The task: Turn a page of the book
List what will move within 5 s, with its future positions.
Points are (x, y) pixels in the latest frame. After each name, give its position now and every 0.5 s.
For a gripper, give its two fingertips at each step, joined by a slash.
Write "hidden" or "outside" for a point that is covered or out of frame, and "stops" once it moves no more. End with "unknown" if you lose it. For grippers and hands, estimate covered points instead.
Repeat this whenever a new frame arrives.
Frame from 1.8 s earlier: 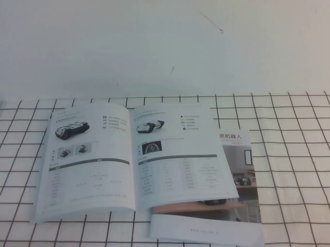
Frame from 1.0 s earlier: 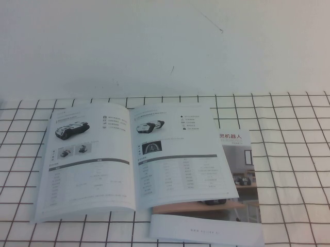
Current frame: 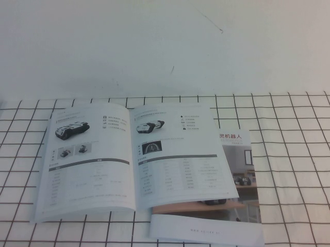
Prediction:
robot's left gripper: outside outside outside outside outside outside (71, 136)/(71, 136) (91, 160)/(91, 160) (95, 184)/(95, 184) stops
robot's right gripper: outside outside outside outside outside outside (312, 93)/(312, 93) (229, 150)/(241, 148) (222, 159)/(236, 156) (217, 162)/(232, 161) (213, 161)/(226, 163)

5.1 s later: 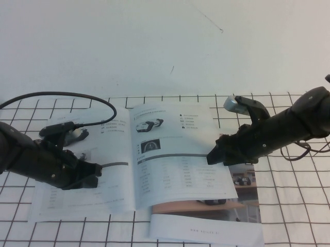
printed book page: (180, 153) (180, 153) (180, 152) (180, 152) (180, 152) (180, 152) (181, 153) (180, 152) (178, 150) (172, 144) (164, 134)
robot's right gripper: (211, 161)/(225, 163) (198, 151)/(210, 154) (216, 154)/(229, 152) (215, 163)/(229, 161) (213, 164)/(227, 162) (211, 162)/(225, 161) (206, 155)/(219, 154) (214, 162)/(228, 161) (209, 160)/(223, 160) (203, 153)/(216, 154) (184, 135)/(193, 137)

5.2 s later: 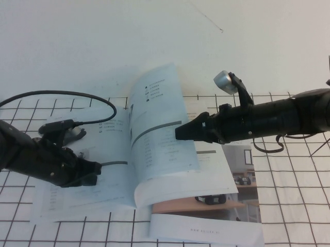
printed book page: (160, 130) (153, 129) (153, 128) (162, 122) (167, 126) (161, 124) (151, 121) (140, 118) (129, 117) (119, 117) (108, 119)
robot's left gripper: (94, 180)/(94, 180) (109, 136)/(109, 136) (176, 151)/(176, 151) (166, 201)/(166, 201) (169, 188)/(169, 188) (179, 191)/(179, 191) (172, 178)/(172, 178) (146, 158)/(146, 158) (143, 156)/(144, 156) (142, 155)/(142, 155) (105, 146)/(105, 146)
robot's right gripper: (182, 132)/(191, 134) (173, 133)/(181, 136) (172, 131)/(180, 134) (172, 130)/(180, 133) (171, 129)/(178, 132) (167, 122)/(173, 126) (160, 125)/(164, 128) (156, 129)/(160, 130) (195, 90)/(197, 91) (187, 161)/(187, 161) (190, 170)/(191, 170)

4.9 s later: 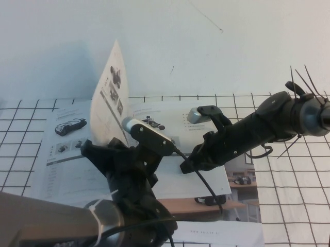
printed book page: (110, 116) (100, 130) (90, 145) (84, 154) stops
robot's left gripper: (115, 145)/(115, 145) (73, 160)/(73, 160) (72, 163)/(72, 163) (111, 126)/(111, 126) (73, 99)/(73, 99) (45, 181)/(45, 181) (15, 185)/(15, 185) (13, 184)/(13, 184) (13, 186)/(14, 186) outside outside
robot's right gripper: (189, 170)/(190, 170) (188, 171)/(188, 171) (188, 171)/(188, 171) (188, 145)/(188, 144) (201, 68)/(201, 68) outside outside outside stops

